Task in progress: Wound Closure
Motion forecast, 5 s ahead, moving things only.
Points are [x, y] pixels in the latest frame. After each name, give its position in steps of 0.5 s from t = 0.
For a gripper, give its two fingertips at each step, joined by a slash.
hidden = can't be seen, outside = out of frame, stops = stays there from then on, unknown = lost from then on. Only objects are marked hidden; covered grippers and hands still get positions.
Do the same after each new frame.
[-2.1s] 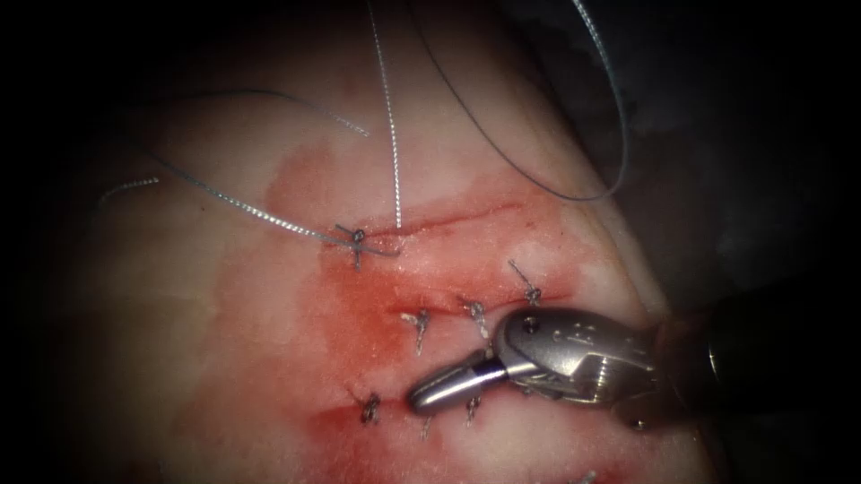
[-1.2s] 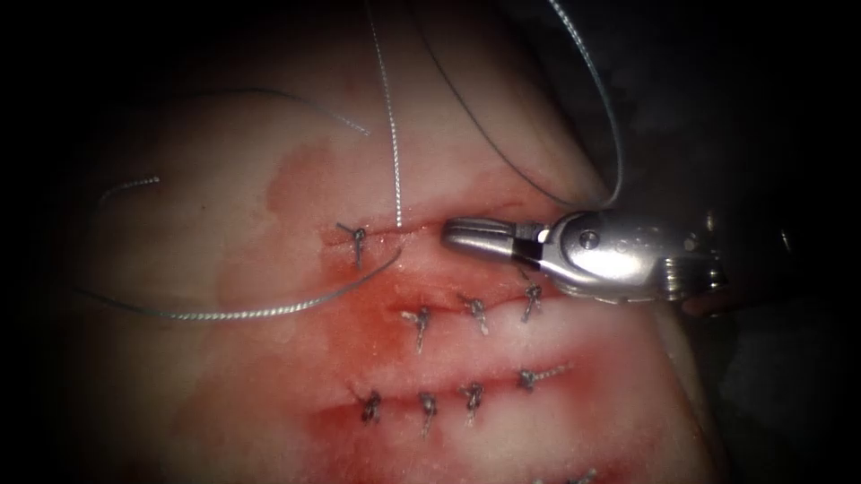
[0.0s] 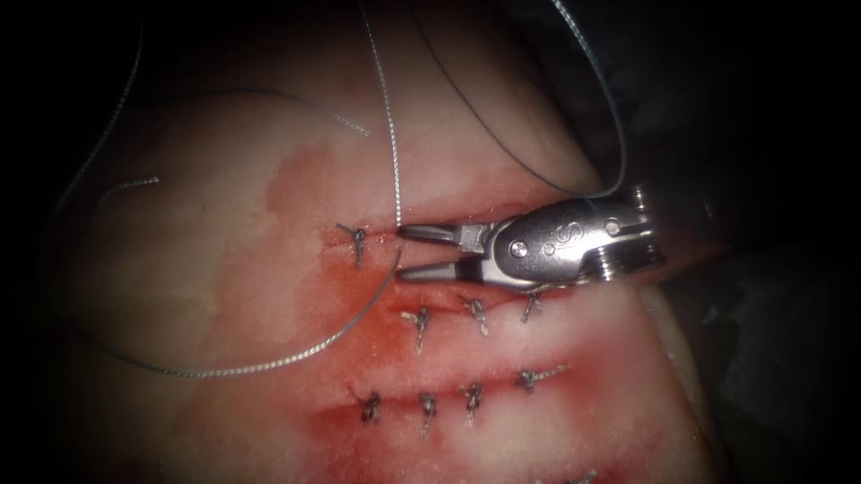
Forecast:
gray braided suture thread: [396, 177] [397, 192] [398, 206] [412, 254] [406, 245] [401, 226] stops
curved suture needle: hidden hidden hidden hidden [151, 113] [164, 234] [197, 297] [210, 328] [217, 337] [223, 345] [226, 352]
left gripper: outside outside outside outside outside [207, 265]/[196, 282] [234, 326]/[223, 345] [245, 356]/[234, 376] [250, 365]/[239, 385] [255, 373]/[245, 392] [259, 381]/[250, 398]
right gripper: [398, 231]/[397, 276] [453, 287]/[454, 316] [509, 343]/[511, 356] outside outside [643, 199]/[644, 167] [467, 222]/[482, 220] [431, 226]/[462, 232] [389, 254]/[426, 257] [411, 275]/[432, 278] [412, 270]/[431, 279]

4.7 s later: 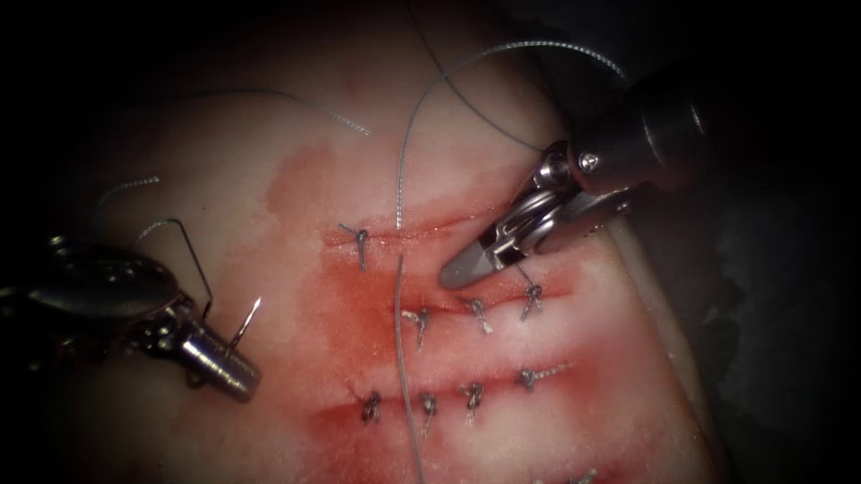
gray braided suture thread: [400, 222] [400, 222] [400, 222] [399, 222] [399, 222] [399, 222] [399, 222] [400, 222] [401, 222] [411, 238] [418, 250]
curved suture needle: [225, 348] [228, 355] [229, 361] [228, 365] [228, 368] [230, 373] [231, 377] [231, 380] [231, 370] [222, 348] [214, 341]
left gripper: [257, 378]/[248, 395] [261, 383]/[252, 399] [262, 388]/[253, 405] [261, 392]/[252, 408] [262, 395]/[253, 412] [263, 399]/[255, 416] [265, 404]/[257, 421] [266, 408]/[257, 425] [266, 394]/[258, 410] [258, 369]/[252, 385] [254, 362]/[248, 376]
right gripper: [440, 282]/[449, 285] [393, 261]/[419, 274] [378, 255]/[412, 273] [377, 262]/[395, 273] [376, 265]/[388, 274] [380, 266]/[397, 279] [384, 267]/[407, 284] [380, 270]/[392, 280] [459, 269]/[464, 279] [639, 318]/[641, 328] outside

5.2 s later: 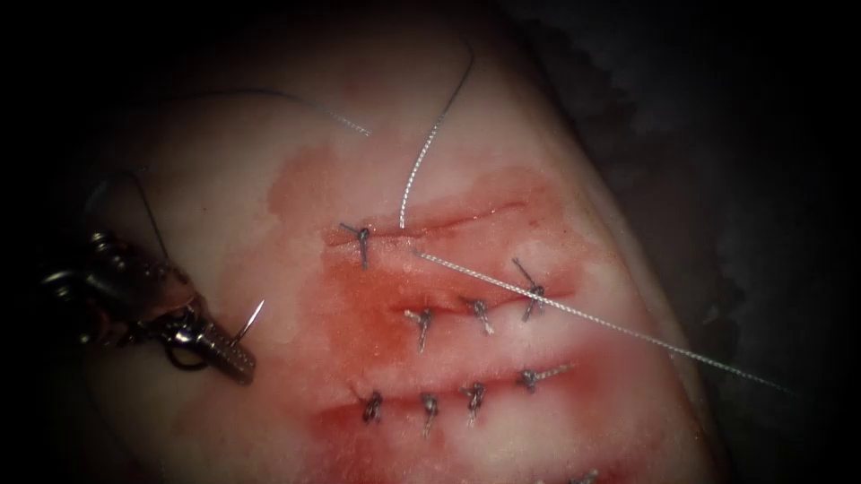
right gripper: outside outside outside outside [408, 234]/[428, 238] [413, 252]/[429, 256] [418, 271]/[431, 274] [424, 289]/[432, 292] [658, 320]/[664, 328] outside outside

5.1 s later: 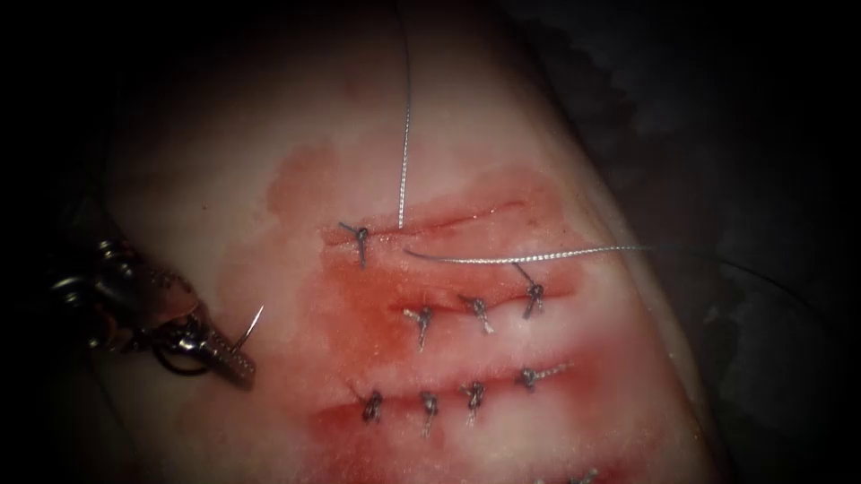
gray braided suture thread: [430, 249] [430, 249] [430, 249] [430, 249] [430, 249] [430, 249] [430, 249] [432, 250] [435, 251] [439, 251] [451, 255]
right gripper: outside [552, 128]/[562, 134] [484, 210]/[494, 213] [436, 281]/[447, 278] [455, 304]/[474, 285] [441, 317]/[469, 279] [436, 291]/[453, 277] [538, 282]/[547, 284] outside outside outside

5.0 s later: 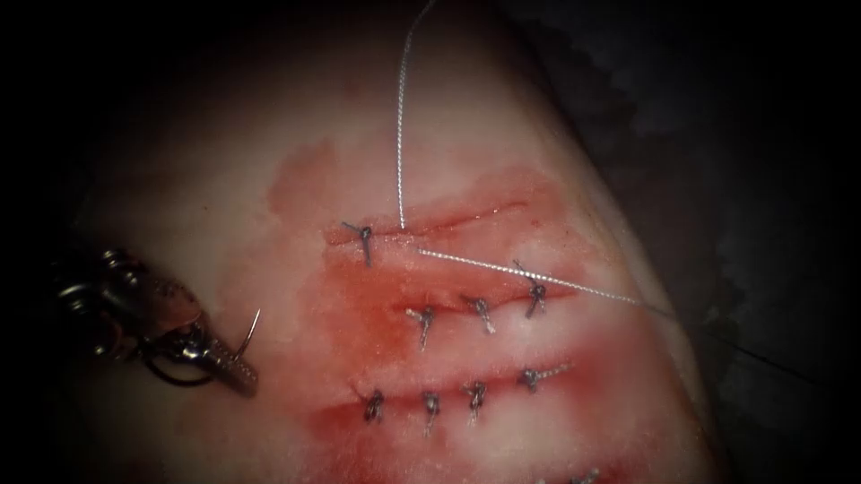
gray braided suture thread: [451, 255] [457, 258] [459, 280] [460, 302] [482, 223] [419, 173] [421, 176] [474, 210] [486, 233] [491, 280] [491, 280]
left gripper: [257, 376]/[252, 391] [257, 376]/[252, 391] [257, 376]/[252, 391] [257, 376]/[252, 391] [257, 376]/[252, 391] [257, 375]/[252, 390] [258, 375]/[253, 390] [258, 376]/[253, 391] [257, 376]/[251, 391] [255, 374]/[250, 389] [260, 333]/[253, 374]
right gripper: outside outside outside outside outside [536, 138]/[554, 134] [505, 186]/[539, 156] [620, 266]/[654, 242] [721, 247]/[743, 235] outside [556, 140]/[579, 145]

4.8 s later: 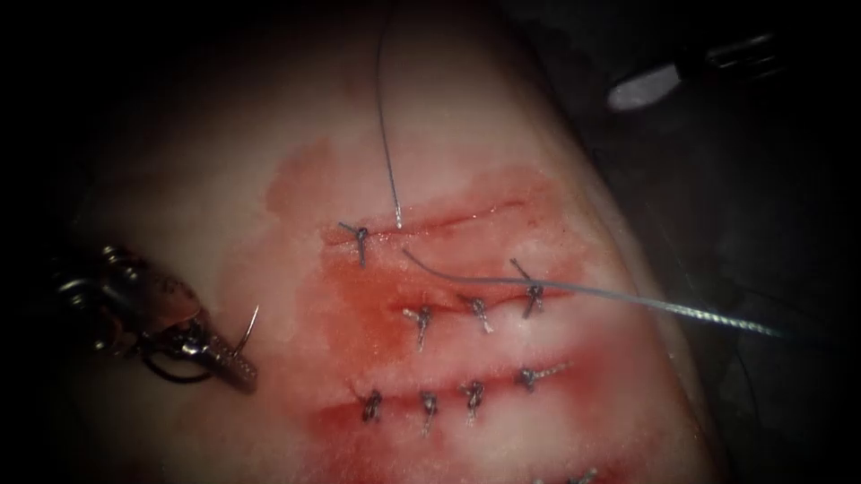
gray braided suture thread: [491, 280] [491, 280] [491, 280] [496, 298] [487, 319] [481, 325] [477, 329] [476, 329] [476, 329] [476, 329] [461, 328]
curved suture needle: [199, 352] [212, 335] [217, 328] stops
left gripper: [254, 372]/[249, 389] [268, 273]/[259, 351] [270, 211]/[268, 312] [266, 199]/[268, 297] [261, 182]/[266, 267] [261, 179]/[268, 257] [262, 180]/[272, 253] [262, 175]/[273, 246] stops
right gripper: [608, 101]/[619, 108] [477, 200]/[520, 202] [403, 259]/[453, 255] [415, 275]/[434, 276] [528, 382]/[538, 387] [565, 348]/[574, 334] [577, 272]/[586, 234] [455, 204]/[478, 165] [381, 172]/[410, 138] [361, 164]/[387, 133] [374, 146]/[387, 131]

